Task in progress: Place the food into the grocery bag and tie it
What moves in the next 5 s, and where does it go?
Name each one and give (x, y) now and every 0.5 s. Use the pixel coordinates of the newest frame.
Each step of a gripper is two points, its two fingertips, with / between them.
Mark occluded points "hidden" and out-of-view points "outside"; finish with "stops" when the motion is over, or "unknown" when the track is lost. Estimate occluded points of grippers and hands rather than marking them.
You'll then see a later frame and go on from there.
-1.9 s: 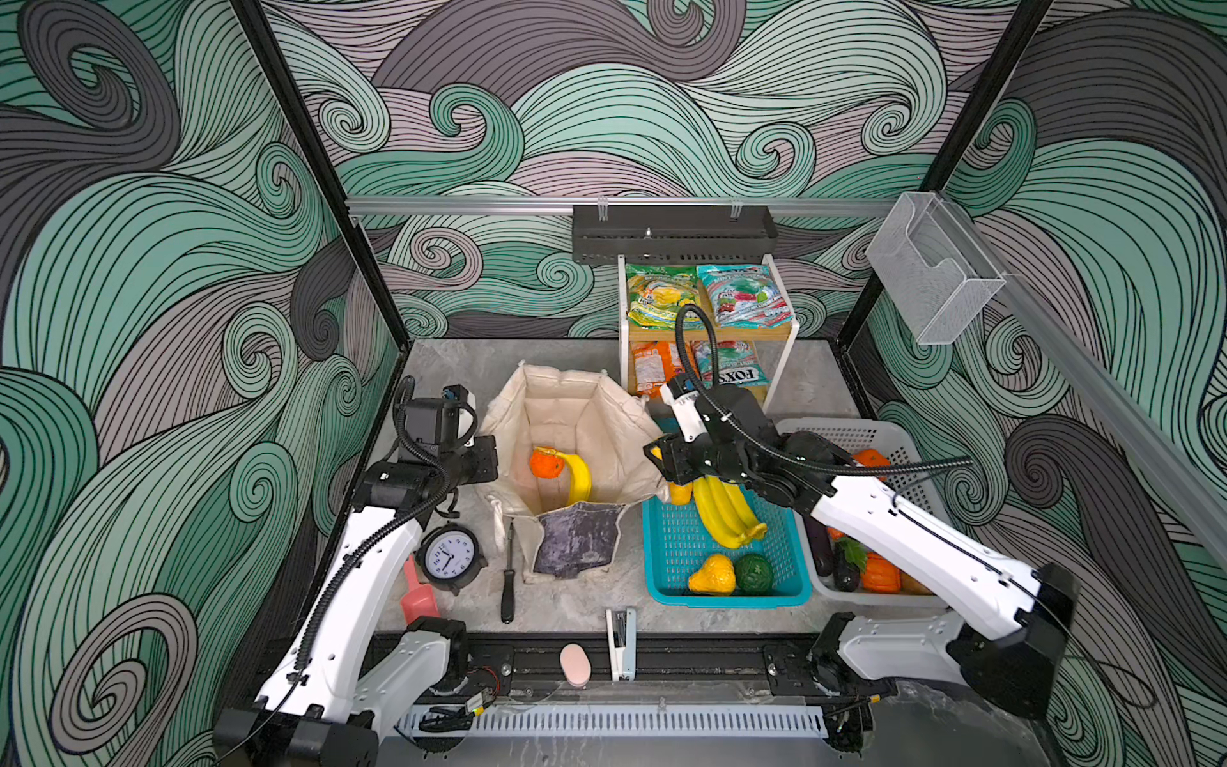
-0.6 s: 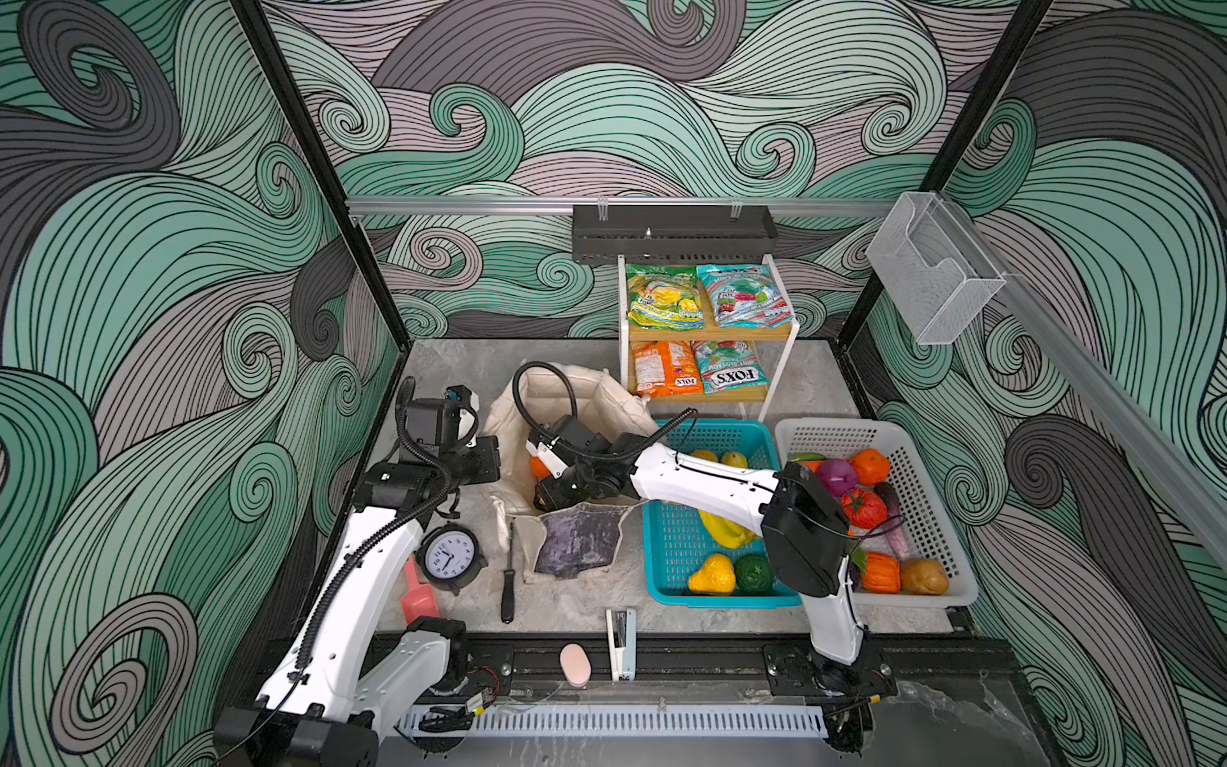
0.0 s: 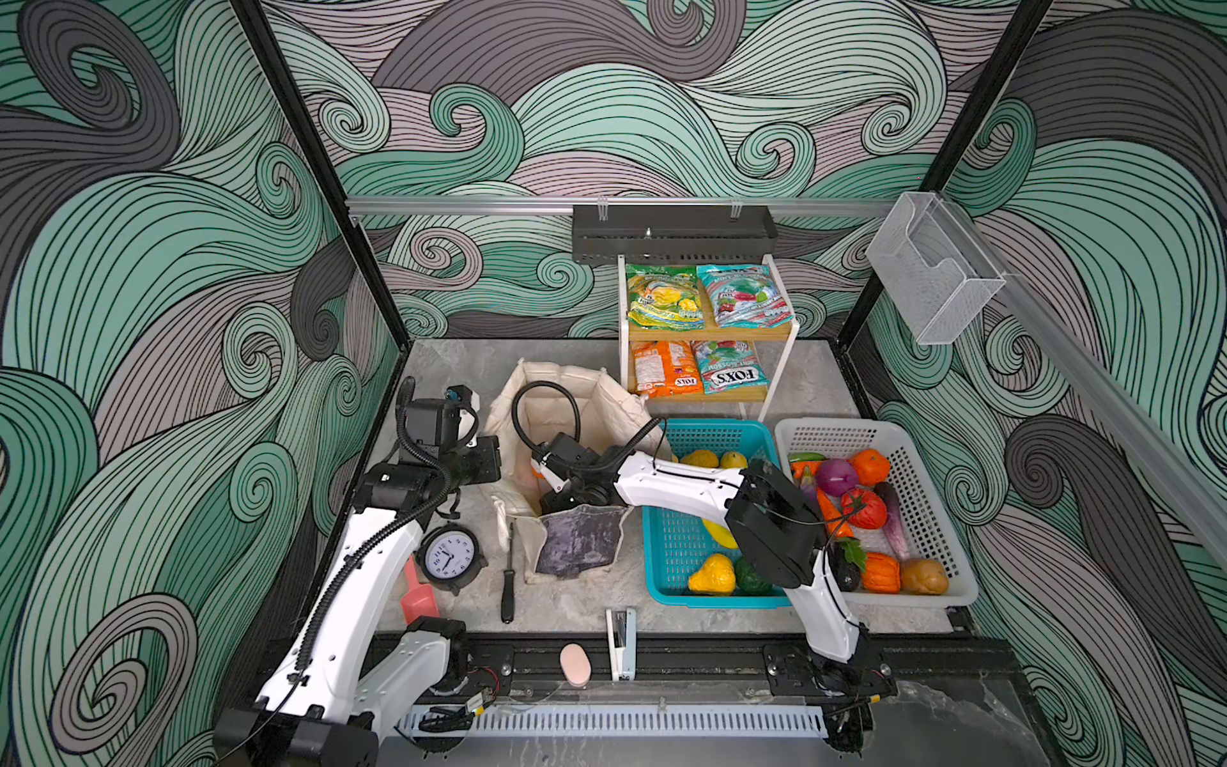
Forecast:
robot's left gripper: (494, 450)/(494, 450) (494, 450)/(494, 450) (494, 450)/(494, 450) (494, 450)/(494, 450) (494, 450)/(494, 450) (483, 438)/(483, 438) (449, 446)/(449, 446) (471, 452)/(471, 452) (484, 458)/(484, 458) stops
robot's right gripper: (547, 517)/(566, 504) (537, 520)/(567, 501) (542, 493)/(583, 468) (617, 461)/(662, 442) (658, 457)/(683, 454) (640, 445)/(641, 444) (676, 443)/(677, 443) (669, 451)/(670, 451) (640, 454)/(654, 450) (668, 408)/(713, 401) (703, 324)/(738, 328)

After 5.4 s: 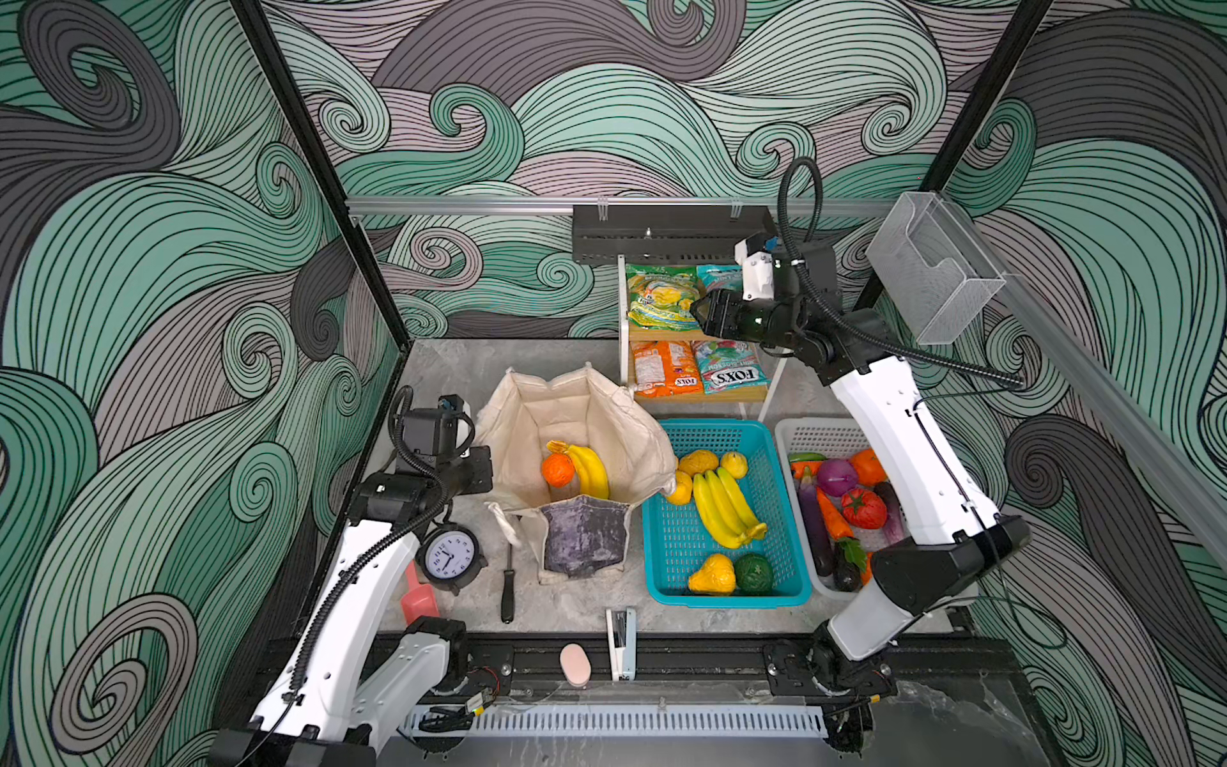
green and yellow candy packet: (665, 297) (663, 297) (660, 294) (655, 290) (652, 290) (625, 328) (593, 376) (560, 424) (554, 435) (546, 443) (544, 454)
robot's right gripper: (692, 308)/(720, 312) (680, 323)/(705, 325) (681, 321)/(690, 322) (680, 307)/(681, 308) (666, 287)/(667, 287) (646, 283)/(647, 282) (616, 348)/(617, 347) (569, 411)/(570, 410) (553, 430)/(554, 430) (533, 421)/(534, 420) (564, 453)/(564, 452)

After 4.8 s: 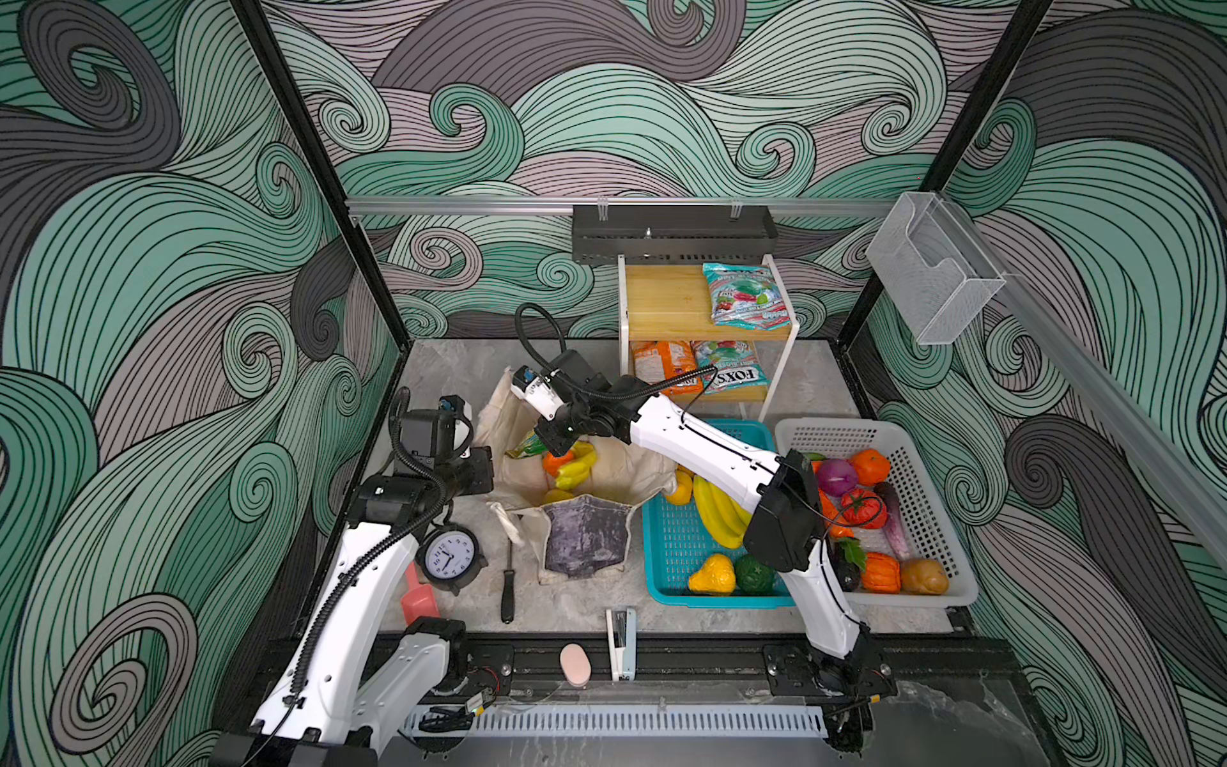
teal and red candy packet: (746, 295) (746, 295) (746, 295) (746, 295) (746, 295) (746, 295) (746, 295) (746, 295) (742, 295) (722, 293) (718, 293)
robot's right gripper: (540, 431)/(541, 430) (573, 443)/(575, 440) (587, 446)/(601, 431) (580, 447)/(621, 411) (643, 409)/(690, 391) (707, 362)/(755, 355) (729, 302)/(779, 302) (730, 280)/(779, 281) (717, 287)/(760, 288) (692, 286)/(733, 285) (713, 280)/(759, 283)

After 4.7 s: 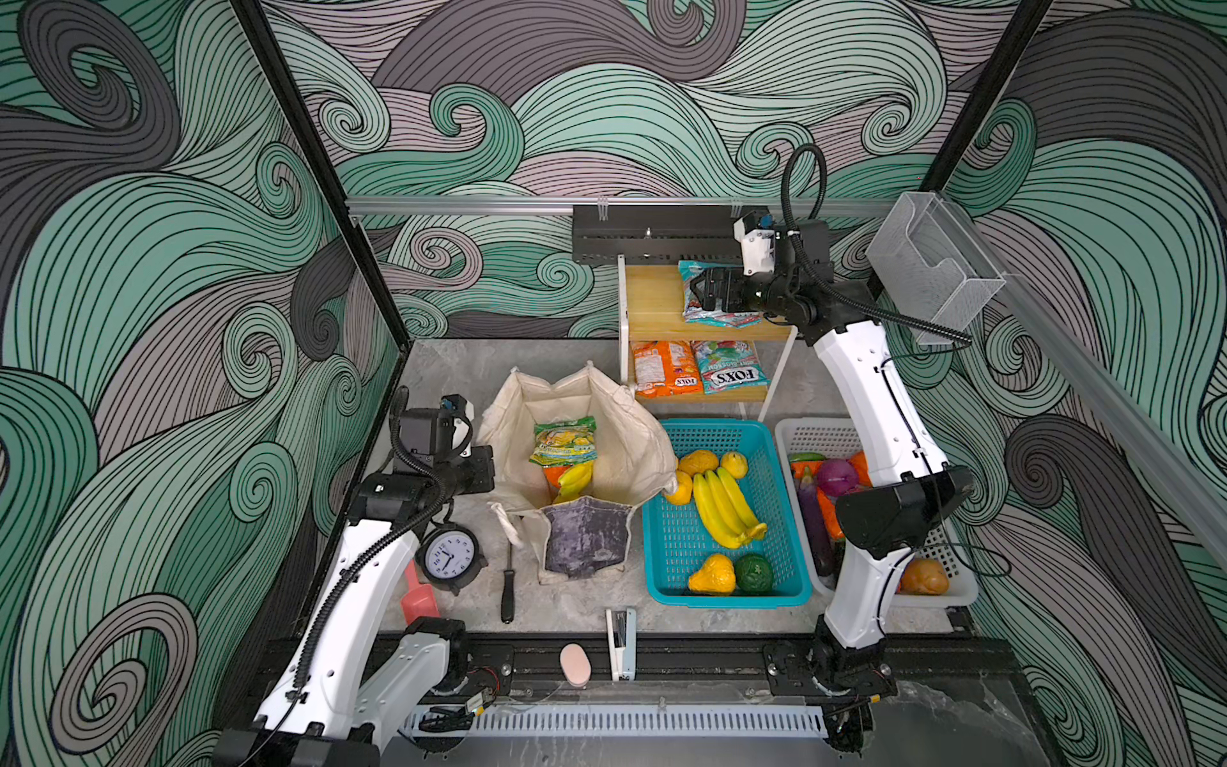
teal and red candy packet: (719, 293) (717, 293) (717, 293) (717, 293) (714, 294) (723, 297) (707, 334) (641, 394) (571, 464) (557, 481) (549, 474)
robot's right gripper: (693, 284)/(737, 284) (743, 291)/(787, 300) (743, 314)/(770, 324) (736, 311)/(753, 318) (741, 310)/(742, 310) (743, 292)/(744, 293) (732, 303)/(733, 303) (657, 380)/(658, 380) (577, 440)/(578, 439) (547, 463)/(548, 462) (572, 486)/(573, 485)

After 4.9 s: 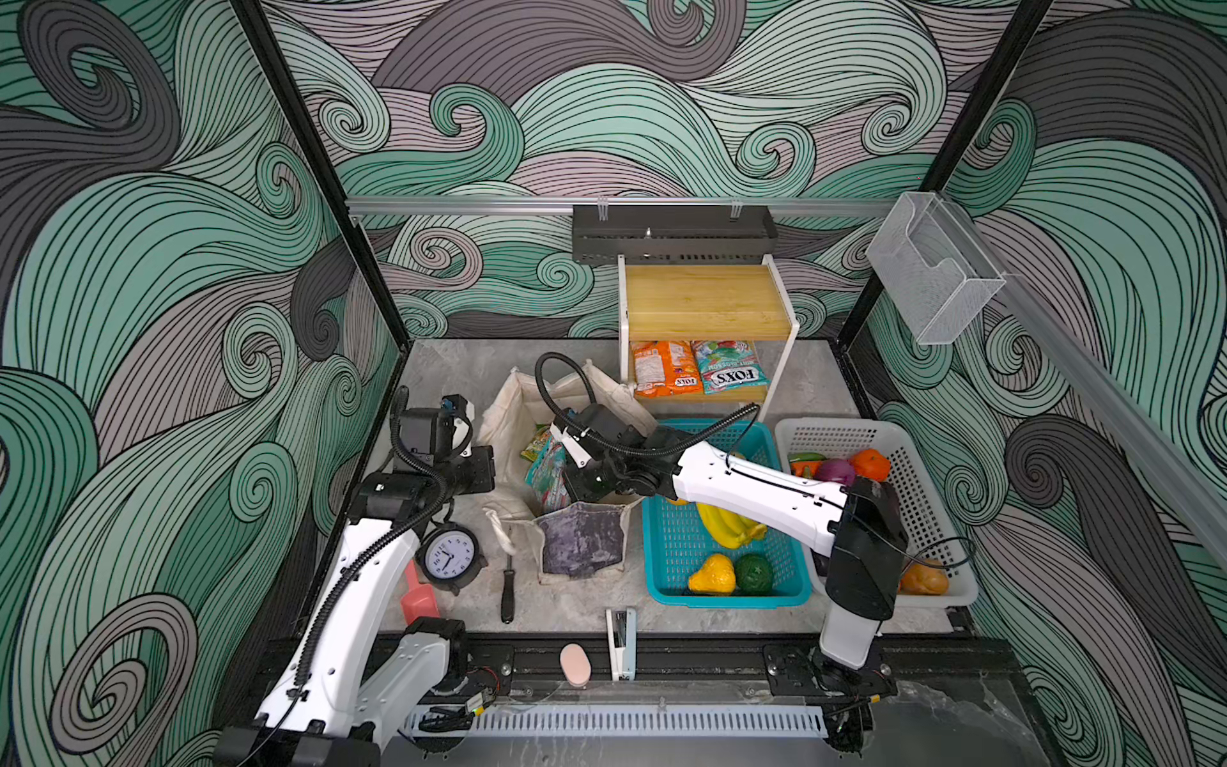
robot's left gripper: (487, 460)/(487, 460) (487, 460)/(487, 460) (487, 460)/(487, 460) (487, 460)/(487, 460) (492, 451)/(492, 451) (476, 439)/(476, 439) (509, 430)/(511, 429) (475, 402)/(517, 392) (442, 463)/(480, 444) (457, 497)/(477, 482) (468, 469)/(488, 455)
robot's right gripper: (567, 485)/(568, 484) (584, 485)/(590, 481) (585, 481)/(629, 457) (646, 446)/(692, 433) (646, 449)/(647, 449) (660, 438)/(661, 437) (634, 443)/(636, 443) (634, 442)/(635, 442) (640, 445)/(641, 445) stops

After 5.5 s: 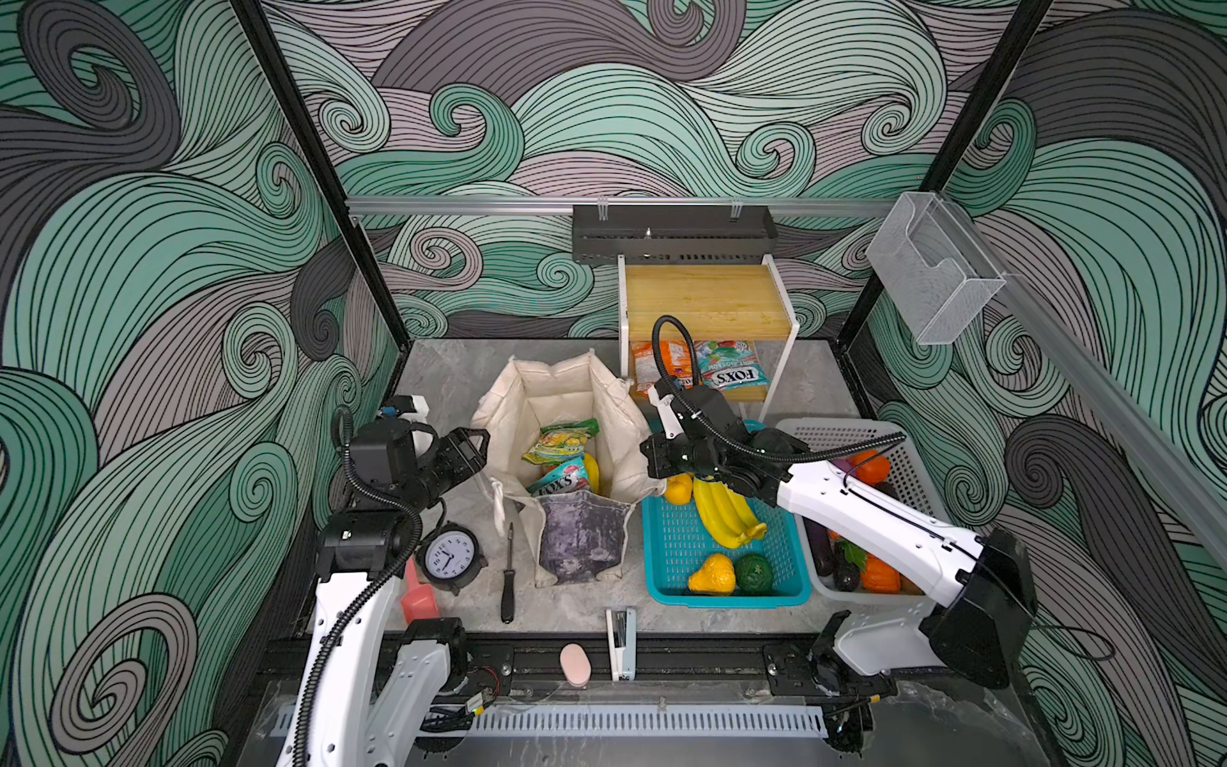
robot's left gripper: (464, 446)/(486, 433) (490, 443)/(490, 443) (477, 428)/(477, 428) (480, 428)/(480, 428) (484, 433)/(484, 433) stops
robot's right gripper: (641, 448)/(642, 448) (641, 449)/(642, 448) (649, 443)/(651, 443) (637, 416)/(638, 416) (639, 436)/(644, 434) (659, 428)/(707, 417) (756, 416)/(809, 423) (809, 438)/(855, 464) (838, 447)/(873, 471) (823, 459)/(855, 481) (818, 462)/(847, 485)

